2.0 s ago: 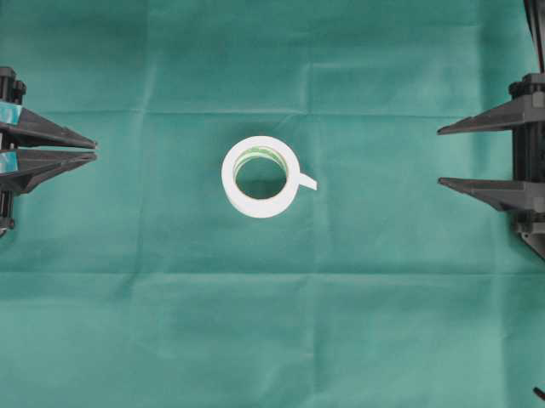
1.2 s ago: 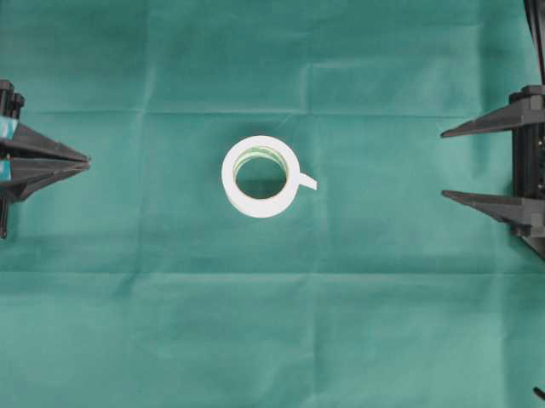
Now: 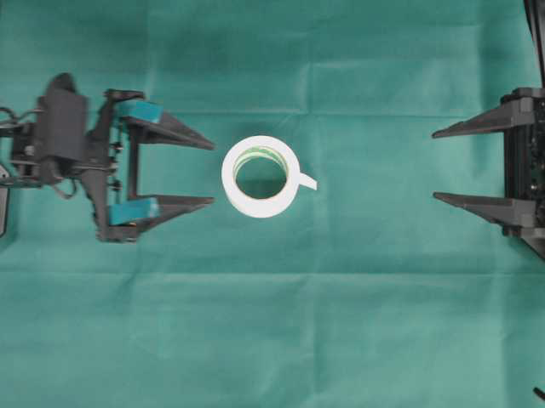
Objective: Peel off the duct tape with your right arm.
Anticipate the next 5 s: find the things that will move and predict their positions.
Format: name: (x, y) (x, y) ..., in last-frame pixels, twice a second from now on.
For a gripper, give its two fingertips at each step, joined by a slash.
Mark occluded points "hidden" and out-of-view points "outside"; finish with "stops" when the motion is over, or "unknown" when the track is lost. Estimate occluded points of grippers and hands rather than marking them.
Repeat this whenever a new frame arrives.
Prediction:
white tape roll: (261, 177) (261, 177) (261, 177) (261, 177) (261, 177) (261, 177) (250, 177) (250, 168) (253, 171) (255, 180) (254, 183)
robot's left gripper: (229, 145)/(225, 215) (254, 161)/(251, 225) (264, 168)/(260, 229) (279, 175)/(273, 231) (281, 182)/(276, 235) (281, 190)/(277, 234) (277, 207)/(275, 219) (274, 202)/(271, 214) (274, 210)/(269, 223) (271, 221)/(265, 234) (271, 221)/(265, 234)
robot's right gripper: (464, 198)/(460, 130) (464, 198)/(460, 130) (463, 199)/(459, 131) (464, 200)/(460, 133) (464, 201)/(460, 133) (460, 202)/(456, 135) (458, 199)/(455, 137) (448, 202)/(444, 142) (411, 207)/(409, 150) (353, 200)/(353, 145) (328, 203)/(328, 149)

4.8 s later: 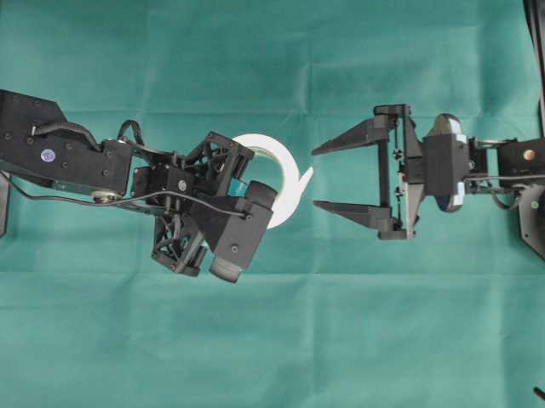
white tape roll: (255, 182) (253, 184) (250, 185) (250, 186) (250, 186) (250, 186) (250, 174) (250, 165) (246, 156) (243, 144) (238, 141)
robot's left gripper: (272, 221)/(265, 234) (271, 221)/(265, 233) (268, 223)/(262, 236) (265, 223)/(259, 235) (265, 223)/(259, 235) (265, 223)/(259, 236) (262, 209)/(257, 221) (259, 188)/(255, 201) (257, 173)/(255, 186) (256, 172)/(254, 185) (252, 159)/(252, 172)
robot's right gripper: (337, 202)/(336, 147) (324, 207)/(323, 155) (324, 194)/(323, 186) (324, 202)/(324, 194) (323, 201)/(323, 196) (323, 196)/(323, 195) (324, 206)/(323, 205) (323, 214)/(323, 213) (316, 229)/(316, 228) (311, 237)/(311, 236) (302, 245)/(302, 245)

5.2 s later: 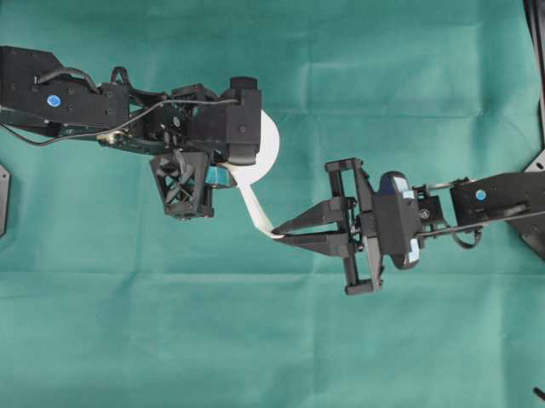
white tape roll: (236, 141) (228, 141) (217, 145) (195, 151) (193, 159) (207, 161) (238, 160) (254, 169) (258, 172) (259, 175) (259, 178)
robot's left gripper: (248, 159)/(248, 171) (244, 154)/(245, 166) (232, 160)/(233, 172) (220, 184)/(220, 196) (218, 190)/(218, 202) (229, 192)/(228, 204) (267, 192)/(267, 205) (282, 198)/(281, 210) (283, 202)/(282, 213) (285, 195)/(281, 220) (254, 155)/(247, 208)
robot's right gripper: (300, 245)/(300, 245) (298, 252)/(298, 251) (306, 252)/(305, 251) (316, 262)/(316, 262) (321, 239)/(321, 239) (336, 209)/(336, 209) (338, 209)/(338, 209) (342, 210)/(342, 210) stops

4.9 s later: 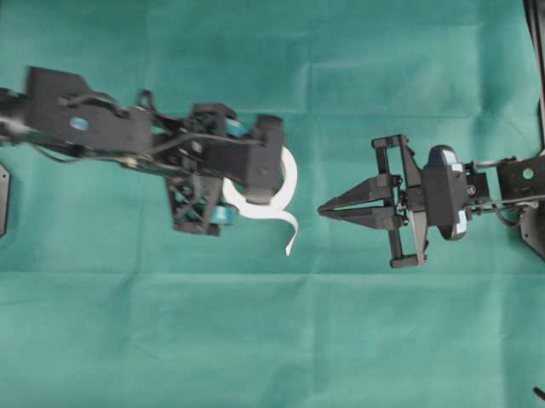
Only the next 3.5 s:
robot's left gripper: (267, 163)/(259, 216) (233, 151)/(226, 204) (213, 155)/(206, 203) (189, 150)/(184, 199) (155, 152)/(152, 201) (117, 152)/(114, 201) (87, 149)/(85, 197) (76, 140)/(76, 189)
robot's right gripper: (345, 211)/(345, 211) (347, 210)/(347, 210) (367, 200)/(367, 200) (381, 202)/(381, 202) (422, 198)/(422, 198) (471, 191)/(471, 191) (487, 193)/(487, 193) (487, 195)/(487, 195)

